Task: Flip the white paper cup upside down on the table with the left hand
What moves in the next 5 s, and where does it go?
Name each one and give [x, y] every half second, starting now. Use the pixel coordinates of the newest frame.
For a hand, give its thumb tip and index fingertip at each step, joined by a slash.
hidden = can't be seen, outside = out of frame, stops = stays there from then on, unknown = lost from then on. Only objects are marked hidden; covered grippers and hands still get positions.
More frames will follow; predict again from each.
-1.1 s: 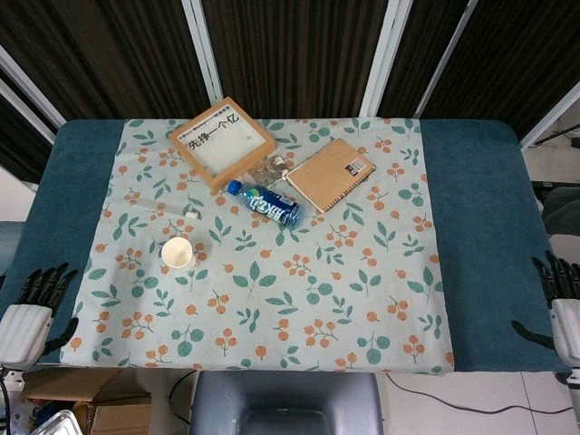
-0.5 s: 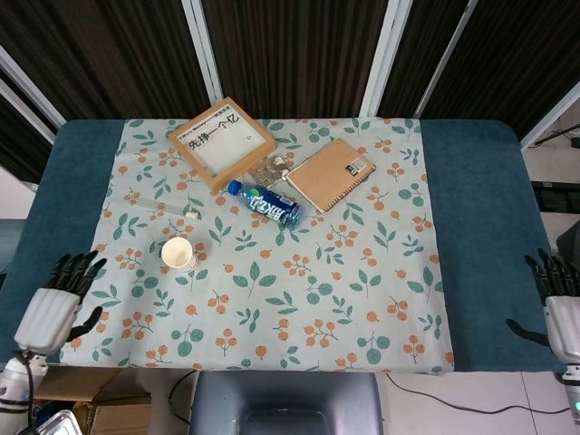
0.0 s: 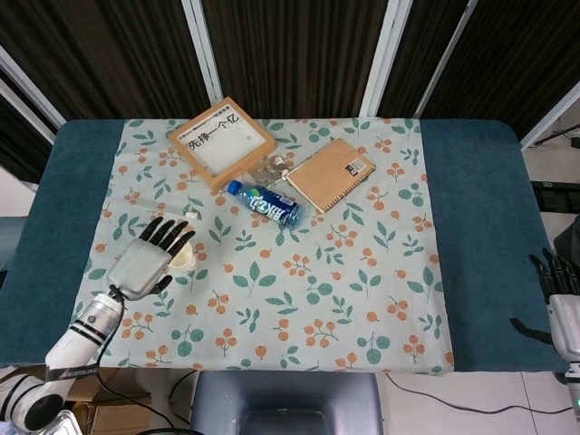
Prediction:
white paper cup: [179, 255] hidden [179, 255] [182, 255] [200, 262] [216, 266] [205, 270] [201, 265] [202, 265] [202, 265] hidden
left robot hand: [170, 277]/[194, 232] [190, 268]/[209, 240] [190, 264]/[204, 237] [188, 263]/[201, 242] [197, 268]/[208, 248] [208, 274]/[217, 254] [201, 282]/[208, 246] [198, 280]/[209, 239] [202, 275]/[224, 239] [208, 274]/[235, 244] [208, 273]/[232, 245]

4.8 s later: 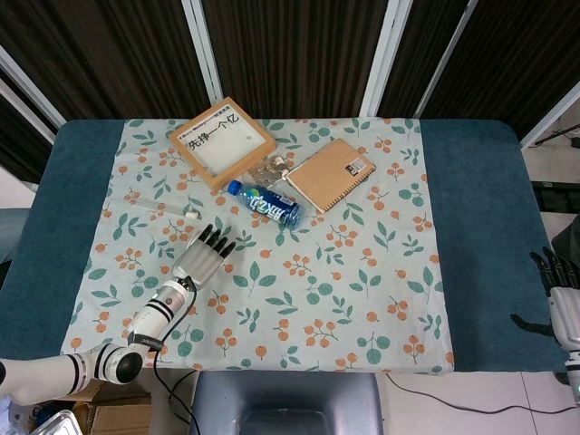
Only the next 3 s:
white paper cup: hidden hidden hidden [214, 254] [205, 262] [198, 268] [197, 270]
left robot hand: [208, 274]/[235, 244] [207, 272]/[229, 247] [210, 270]/[229, 247] [217, 265]/[231, 242] [208, 271]/[218, 244] [199, 273]/[202, 237] [192, 270]/[190, 223]

